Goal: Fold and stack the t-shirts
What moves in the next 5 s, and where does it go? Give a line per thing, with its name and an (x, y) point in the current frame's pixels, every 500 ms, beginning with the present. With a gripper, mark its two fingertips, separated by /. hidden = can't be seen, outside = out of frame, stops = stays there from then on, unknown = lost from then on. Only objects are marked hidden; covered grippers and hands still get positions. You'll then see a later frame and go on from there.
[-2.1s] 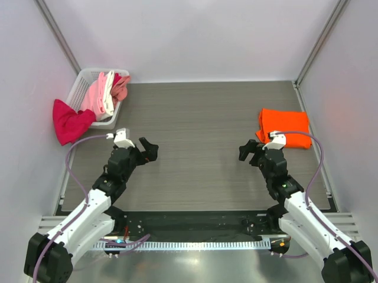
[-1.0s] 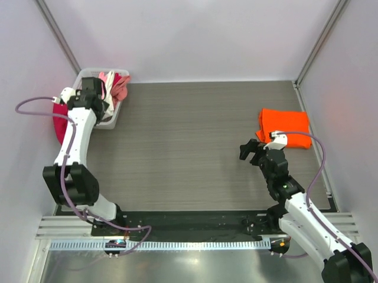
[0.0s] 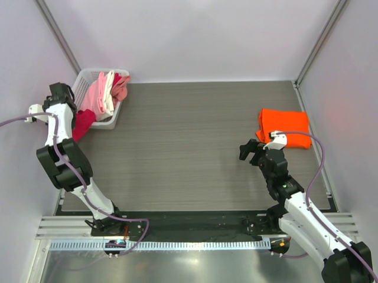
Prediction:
crimson t-shirt: (70, 121) (71, 122) (73, 123) (73, 123) (78, 121) (98, 109) (147, 112) (207, 143) (217, 148) stops
robot's left gripper: (68, 129)/(68, 128) (69, 134)/(69, 117) (72, 148)/(71, 128) (71, 130)/(70, 122) (69, 124)/(69, 123) (80, 102)/(80, 101) (168, 51)/(168, 50) (151, 130)/(156, 112) (158, 131)/(172, 120) (174, 126)/(185, 122) (176, 129)/(177, 129)
robot's right gripper: (241, 146)/(260, 149) (241, 146)/(260, 150) (241, 147)/(260, 150) (241, 147)/(260, 150) (241, 147)/(260, 150) (241, 147)/(260, 150) (241, 148)/(260, 151) (243, 145)/(262, 149) (249, 149)/(263, 153) (256, 157)/(259, 159) (257, 144)/(274, 152)

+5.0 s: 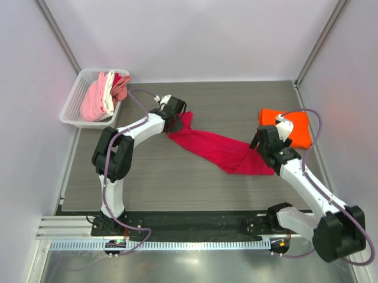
crimson t-shirt: (219, 149) (220, 149) (220, 149) (216, 145) (198, 107) (199, 135) (185, 138) (192, 151) (194, 155) (194, 155) (197, 154)
robot's left gripper: (176, 129)/(177, 129) (172, 132)/(172, 132) (173, 132)/(173, 132) (168, 128)/(168, 127) (135, 110)/(135, 110) (133, 116)/(133, 116) (125, 97)/(130, 93) (138, 140)/(154, 131) (134, 170)/(146, 161) (140, 182)/(149, 174) (144, 182)/(145, 182)
robot's right gripper: (257, 144)/(274, 152) (251, 145)/(263, 151) (245, 147)/(255, 151) (249, 132)/(249, 133) (268, 104)/(268, 104) (262, 129)/(262, 129) (267, 114)/(267, 114) (261, 132)/(261, 132) (262, 138)/(262, 139) (258, 143)/(258, 143) (257, 141)/(258, 141)

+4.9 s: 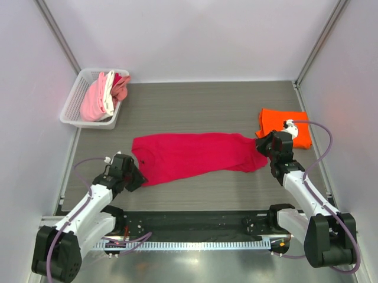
crimson t-shirt: (194, 155) (209, 149) (200, 155) (198, 163) (197, 164) (197, 164) (197, 164) (197, 164) (198, 162) (193, 163) (193, 163)
robot's left gripper: (142, 183)/(146, 180) (146, 159)/(146, 159) (132, 142)/(132, 142) (143, 135)/(148, 132) (138, 162)/(152, 153) (144, 190)/(153, 183) (148, 196)/(155, 192) (155, 194)/(155, 194) (151, 153)/(151, 152) (142, 136)/(142, 136) (141, 134)/(142, 134)
robot's right gripper: (257, 141)/(258, 141) (263, 136)/(263, 136) (272, 126)/(272, 126) (266, 129)/(266, 129) (259, 139)/(264, 142) (258, 139)/(272, 148) (258, 144)/(271, 153) (259, 150)/(272, 159) (254, 154)/(266, 163) (249, 151)/(261, 159) (250, 156)/(251, 157)

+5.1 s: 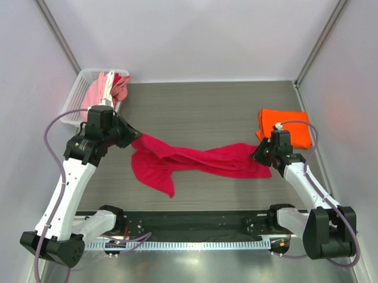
crimson t-shirt: (193, 163) (193, 163) (193, 163) (193, 165) (188, 169) (189, 169) (192, 171) stops
robot's left gripper: (141, 134)/(141, 134) (139, 138)/(139, 138) (138, 138)/(138, 138) (135, 143)/(135, 143) (130, 147)/(130, 147) (133, 143)/(133, 143) (133, 139)/(133, 138) (137, 151)/(137, 151) (138, 152)/(138, 152) (136, 150)/(136, 150) (135, 151)/(135, 151)
robot's right gripper: (250, 156)/(252, 157) (250, 159)/(259, 165) (253, 165)/(253, 165) (255, 159)/(255, 159) (257, 168)/(258, 169) (250, 166)/(254, 170) (243, 148)/(255, 156) (243, 160)/(254, 166) (234, 192)/(247, 195) (234, 194)/(247, 199) (231, 189)/(231, 190)

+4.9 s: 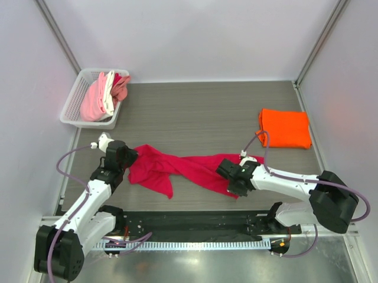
crimson t-shirt: (194, 172) (188, 169) (191, 169) (191, 169) (191, 170) (193, 171) (195, 172) (196, 172) (194, 171) (185, 155) (162, 120)
robot's left gripper: (135, 151)/(135, 151) (131, 150)/(132, 150) (132, 150)/(132, 150) (132, 150)/(132, 150) (132, 150)/(132, 149) (132, 149)/(132, 149) (132, 149)/(132, 149) (132, 149)/(132, 149) (132, 149)/(132, 149) (127, 118)/(127, 118) (105, 65)/(105, 65)
robot's right gripper: (234, 193)/(235, 193) (208, 176)/(222, 179) (226, 185)/(235, 187) (220, 184)/(230, 186) (226, 187)/(227, 187) (233, 202)/(239, 202) (226, 201)/(236, 202) (229, 207)/(239, 208) (233, 204)/(233, 204) (234, 144)/(234, 144) (237, 93)/(238, 93)

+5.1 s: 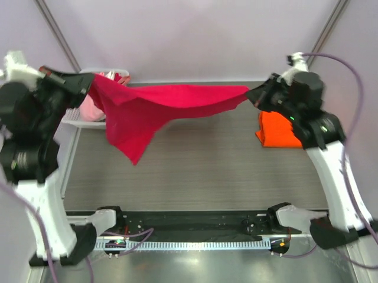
crimson t-shirt: (155, 110) (180, 152) (175, 120) (163, 58) (182, 112) (183, 137) (183, 132) (182, 129) stops
robot's left gripper: (92, 73)/(92, 73) (75, 91)/(75, 91) (112, 40)/(112, 40) (95, 28)/(95, 28) (136, 134)/(136, 134) (134, 161)/(134, 161) (132, 145)/(132, 145) (134, 130)/(134, 130) (139, 117)/(139, 117) (139, 112)/(142, 109) (131, 126)/(146, 113)
robot's right gripper: (248, 93)/(248, 93) (282, 109)/(283, 109) (245, 72)/(245, 72) (257, 63)/(257, 63) (249, 132)/(249, 132) (251, 158)/(251, 158) (252, 154)/(253, 154) (249, 141)/(249, 142) (249, 138)/(249, 138) (244, 133)/(254, 142) (247, 151)/(254, 159)

